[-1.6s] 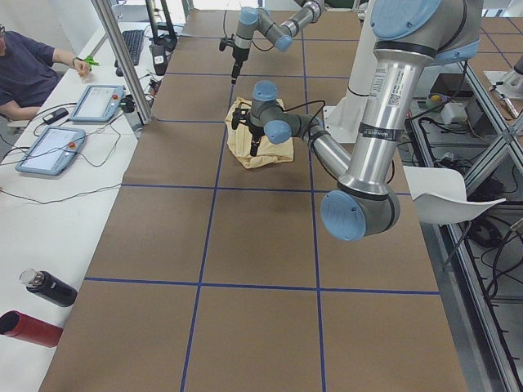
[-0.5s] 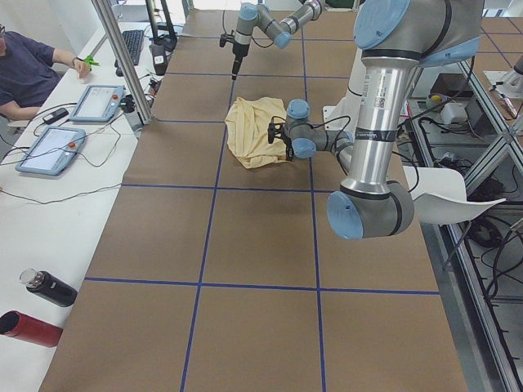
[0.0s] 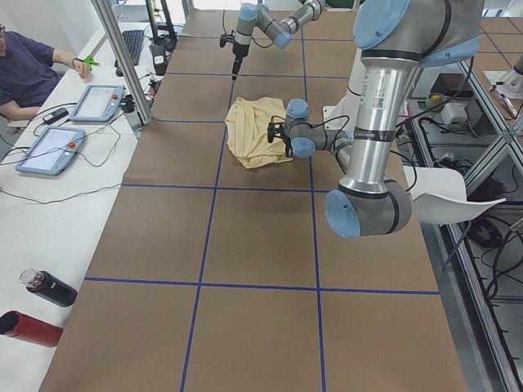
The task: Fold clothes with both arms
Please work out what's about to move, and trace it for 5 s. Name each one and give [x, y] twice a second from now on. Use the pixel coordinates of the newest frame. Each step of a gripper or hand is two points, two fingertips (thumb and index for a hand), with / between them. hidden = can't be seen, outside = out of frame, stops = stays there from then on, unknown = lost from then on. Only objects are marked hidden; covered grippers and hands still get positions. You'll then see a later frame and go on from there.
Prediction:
yellow shirt: [258, 133] [257, 134] [251, 137] [237, 144] [223, 152] [214, 156] stops
robot's left gripper: [287, 157]/[287, 152] [286, 160]/[286, 159] [259, 170]/[259, 170] [210, 167]/[210, 167] [176, 169]/[176, 169] [155, 173]/[162, 168] [159, 174]/[172, 161] [167, 173]/[180, 159] stops
robot's right gripper: [234, 81]/[237, 73] [234, 81]/[237, 73] [234, 81]/[237, 73] [234, 82]/[237, 74] [234, 82]/[237, 73] [234, 83]/[237, 75] [228, 100]/[234, 92] [226, 119]/[232, 110] [228, 126]/[231, 120] [230, 130]/[233, 124] [230, 132]/[233, 128]

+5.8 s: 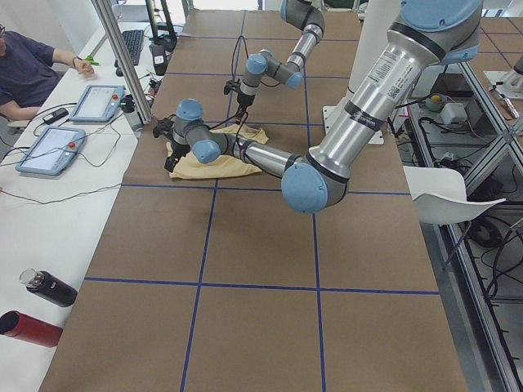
yellow shirt: [217, 154] [233, 140] [248, 128] stops
robot's right gripper: [237, 124]/[238, 124] [260, 107]/[260, 107] [268, 104]/[268, 104] [263, 108]/[265, 102] [256, 123]/[260, 113] [260, 124]/[262, 120] [262, 124]/[263, 120] [263, 122]/[263, 122] [269, 111]/[269, 111] [266, 106]/[266, 106] [261, 104]/[261, 103]

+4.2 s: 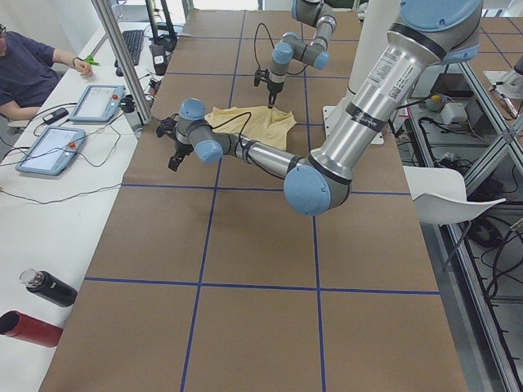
robot's left gripper: [174, 170]/[187, 156] [175, 170]/[187, 156] [175, 170]/[187, 156] [181, 166]/[192, 151] [227, 152]/[234, 135] [265, 154]/[267, 136] [280, 152]/[279, 137] [282, 150]/[281, 140] [282, 149]/[282, 142] [283, 144]/[283, 144] [283, 141]/[283, 141]
robot's right gripper: [270, 108]/[270, 108] [264, 104]/[264, 104] [258, 105]/[259, 101] [253, 105]/[255, 94] [259, 96]/[261, 86] [262, 92]/[264, 82] [262, 92]/[264, 82] [262, 92]/[264, 82] [263, 92]/[264, 83] [266, 95]/[268, 86] [264, 107]/[268, 98]

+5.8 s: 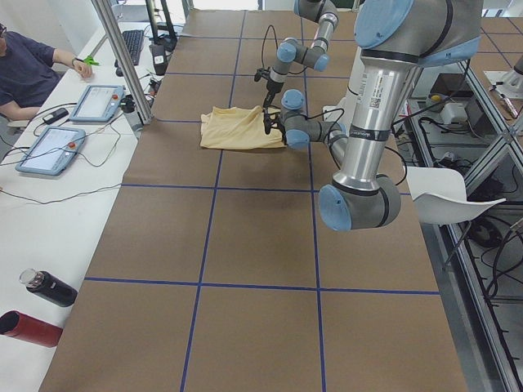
robot's left gripper: [283, 142]/[283, 141] [283, 142]/[283, 141] [284, 140]/[284, 140] [288, 131]/[288, 131] [300, 120]/[300, 120] [300, 124]/[300, 124] stops
robot's right gripper: [264, 113]/[267, 108] [265, 113]/[267, 110] [267, 111]/[267, 111] [275, 105]/[275, 105] [288, 100]/[288, 100] [276, 102]/[276, 101] [271, 112]/[272, 104] [274, 114]/[275, 104] [275, 115]/[276, 107] [275, 114]/[276, 109] [276, 112]/[276, 111]

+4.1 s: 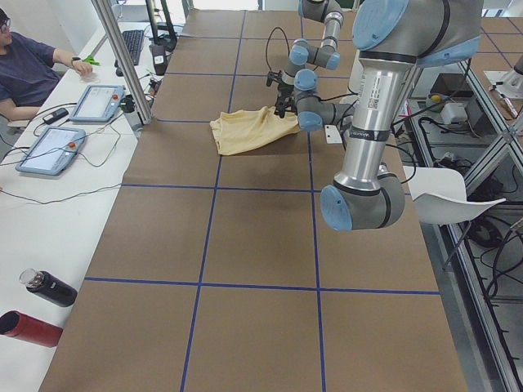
yellow shirt: [253, 129] [253, 129] [253, 129] [257, 127] [262, 123] [265, 121] [263, 120] [261, 120] [256, 121] [251, 121] [248, 121]
hand on the right: [80, 73]/[87, 75] [82, 76]/[90, 78] [83, 78]/[93, 80] [83, 78]/[92, 80] [83, 78]/[90, 80] [82, 77]/[88, 79] [81, 75]/[88, 77] [80, 73]/[87, 74] [71, 77]/[78, 79] [61, 82]/[69, 84] [54, 86]/[62, 88]
robot's left gripper: [300, 125]/[300, 125] [300, 125]/[300, 124] [300, 125]/[300, 124] [300, 124]/[300, 124] [301, 123]/[301, 123] [305, 118]/[305, 118] [293, 115]/[293, 115] [273, 110]/[273, 110] [252, 117]/[252, 117] [238, 129]/[238, 129] [228, 134]/[229, 129]
robot's right gripper: [275, 114]/[276, 107] [275, 114]/[276, 109] [276, 112]/[276, 111] [278, 108]/[278, 107] [294, 101]/[294, 101] [297, 99]/[297, 99] [283, 94]/[283, 93] [270, 94]/[270, 94] [257, 95]/[257, 95] [248, 100]/[248, 99] [240, 104]/[242, 97]

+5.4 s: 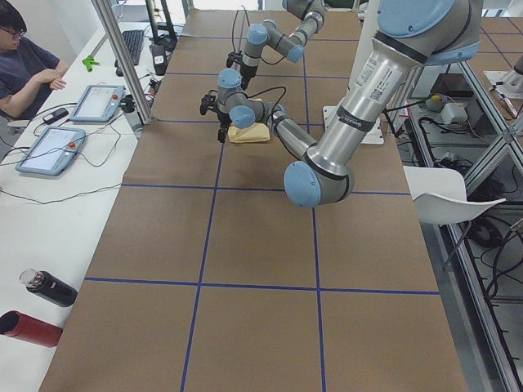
robot's left gripper: [222, 142]/[228, 128] [221, 146]/[228, 131] [221, 147]/[228, 132] [221, 148]/[228, 133] [221, 149]/[228, 133] [221, 148]/[228, 133] [221, 148]/[228, 133] [222, 148]/[229, 132] [218, 154]/[228, 139] [200, 181]/[216, 167] [203, 226]/[219, 206]
robot's right gripper: [240, 100]/[244, 90] [257, 109]/[261, 98] [261, 120]/[264, 108] [256, 116]/[256, 111] [245, 106]/[245, 106] [225, 107]/[225, 102] [218, 105]/[219, 94] [220, 91]/[222, 79] [229, 61]/[229, 51] [242, 36]/[240, 27] [264, 13]/[261, 6]

